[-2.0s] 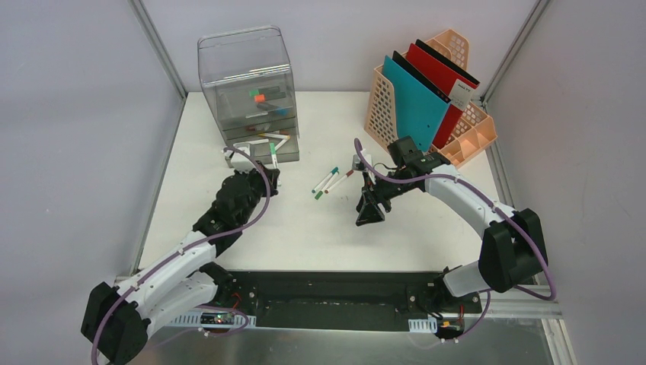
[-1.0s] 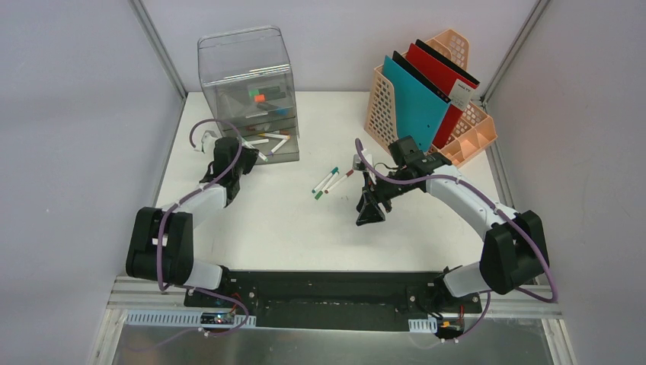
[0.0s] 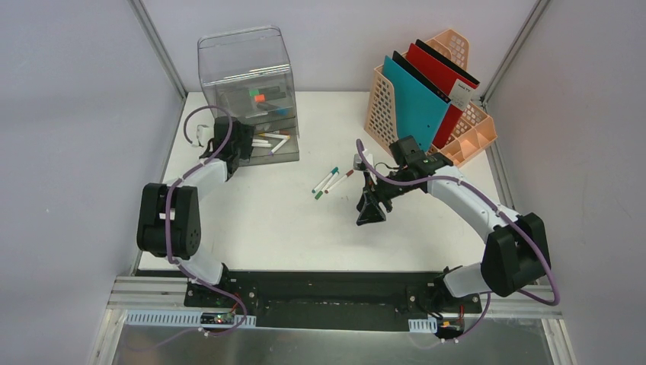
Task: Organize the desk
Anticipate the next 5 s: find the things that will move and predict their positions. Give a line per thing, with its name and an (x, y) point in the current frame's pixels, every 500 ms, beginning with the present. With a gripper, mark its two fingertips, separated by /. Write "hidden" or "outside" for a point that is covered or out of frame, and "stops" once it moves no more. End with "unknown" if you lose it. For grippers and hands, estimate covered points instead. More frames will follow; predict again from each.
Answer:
brown-capped white marker: (339, 181) (339, 181) (339, 181) (339, 181) (339, 181) (339, 181) (339, 181) (340, 183) (342, 187) (342, 196) (343, 214)
robot's left gripper: (252, 144)/(254, 127) (269, 146)/(276, 136) (295, 168)/(308, 168) (294, 183)/(308, 185) (279, 194)/(294, 197) (276, 201)/(292, 202) (276, 203)/(292, 204) (277, 205)/(292, 205) (278, 206)/(293, 205) (283, 212)/(295, 210) (290, 214)/(298, 211)
robot's right gripper: (357, 223)/(357, 211) (359, 223)/(359, 210) (360, 224)/(360, 210) (366, 233)/(360, 207) (362, 203)/(352, 179) (355, 197)/(348, 178) (353, 192)/(347, 173) (348, 182)/(345, 172) (350, 186)/(349, 183) (350, 197)/(350, 195) (354, 219)/(355, 217)

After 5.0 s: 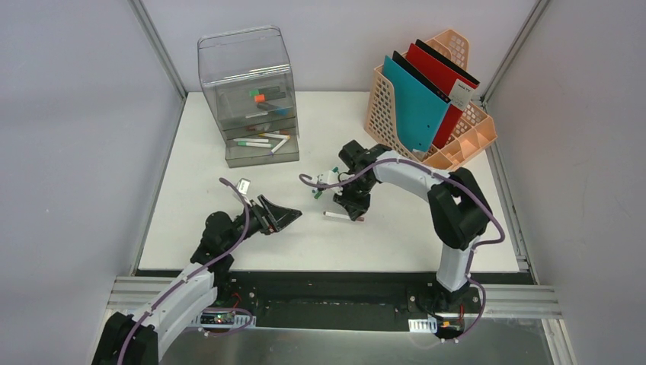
brown-capped white marker: (343, 216) (336, 213) (336, 211) (335, 210) (332, 209) (317, 204) (281, 185) (257, 161) (252, 147) stops
robot's left gripper: (291, 214)/(299, 211) (307, 203)/(316, 202) (326, 195)/(331, 195) (332, 194)/(333, 194) (330, 194)/(331, 194) (314, 192)/(315, 192) (269, 172)/(270, 172) (249, 151)/(250, 150) (243, 141)/(243, 140) (244, 140)/(244, 134) (242, 145)/(243, 130)
robot's right gripper: (353, 219)/(353, 217) (343, 218)/(343, 217) (340, 215)/(340, 214) (340, 214)/(340, 213) (343, 213)/(342, 207) (345, 211)/(345, 204) (346, 210)/(346, 203) stops

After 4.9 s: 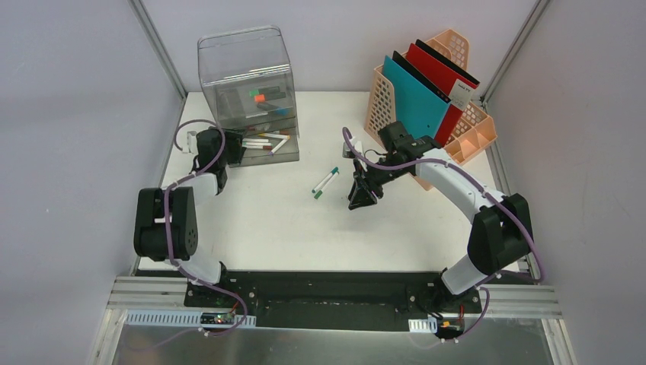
teal-capped white marker: (325, 179) (325, 179) (325, 179) (325, 179) (325, 179) (325, 179) (325, 179) (325, 179) (324, 179) (308, 184) (287, 184)
robot's left gripper: (244, 145)/(245, 130) (237, 152)/(243, 135) (262, 162)/(272, 151) (288, 173)/(304, 169) (305, 175)/(323, 174) (318, 179)/(332, 183) (321, 178)/(326, 180) (320, 181)/(325, 183) (322, 181)/(323, 182) (311, 188)/(312, 189) (288, 190)/(290, 190)

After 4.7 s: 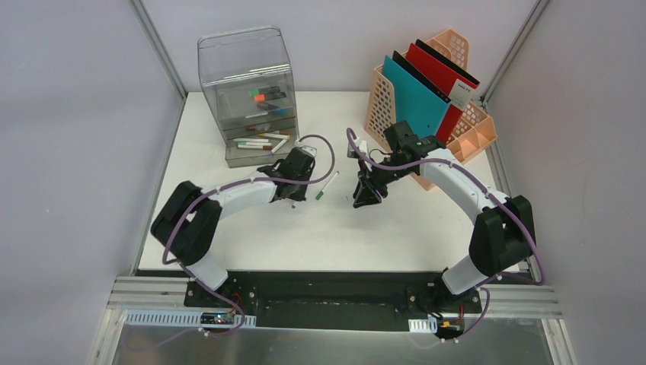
teal-capped white marker: (295, 190) (280, 179) (269, 166) (261, 153) (256, 143) (254, 143) (252, 150) stops
robot's left gripper: (299, 194)/(301, 194) (279, 183)/(280, 183) (276, 174)/(277, 174) (267, 159)/(268, 159) (258, 148)/(258, 147) (251, 141)/(251, 138) (252, 140)/(252, 129) (261, 144)/(263, 132) (276, 156)/(280, 145) (306, 171)/(318, 168) (318, 181)/(335, 185)

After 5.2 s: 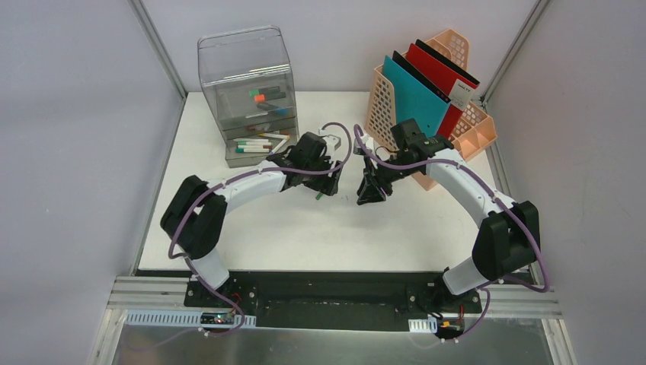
dark-green-capped white marker: (327, 186) (327, 186) (327, 186) (323, 186) (308, 189) (310, 187) (326, 190) (336, 194) (340, 195) (343, 195) (339, 187)
robot's left gripper: (320, 183)/(336, 190) (321, 186)/(333, 192) (325, 189)/(328, 190) (324, 188)/(324, 188) (310, 189)/(310, 189) (310, 195)/(310, 195) (328, 195)/(328, 195) (338, 201)/(338, 201) (341, 201)/(342, 201) (338, 200)/(345, 201) (292, 194)/(313, 203)
robot's right gripper: (358, 202)/(358, 196) (359, 201)/(360, 195) (359, 202)/(359, 195) (359, 202)/(359, 195) (358, 202)/(359, 195) (353, 199)/(353, 193) (341, 187)/(342, 184) (338, 184)/(341, 182) (334, 194)/(335, 193) stops

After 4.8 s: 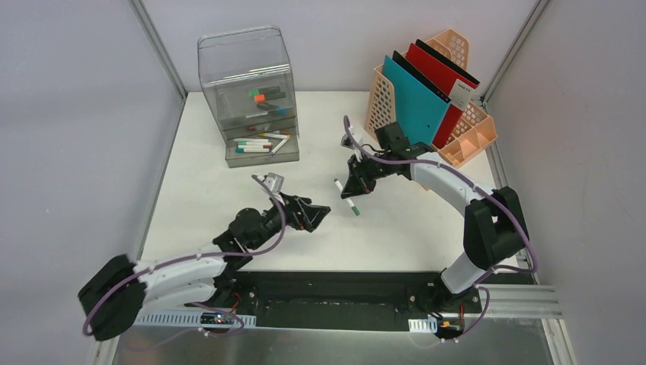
dark-green-capped white marker: (347, 197) (322, 167) hidden hidden hidden hidden (281, 154) stops
robot's left gripper: (311, 199)/(328, 207) (273, 196)/(298, 205) (258, 192)/(284, 201) (247, 198)/(273, 204) (245, 199)/(272, 205) (248, 201)/(275, 207) (261, 200)/(286, 206) (272, 191)/(297, 191) (267, 186)/(280, 172) (270, 174)/(270, 174) (262, 171)/(262, 171)
robot's right gripper: (342, 195)/(342, 195) (317, 169)/(317, 169) (289, 152)/(289, 151) (271, 133)/(271, 133) (267, 139)/(273, 127) (279, 156)/(294, 134) (319, 167)/(333, 148) (356, 187)/(368, 166) (358, 193)/(369, 171) stops

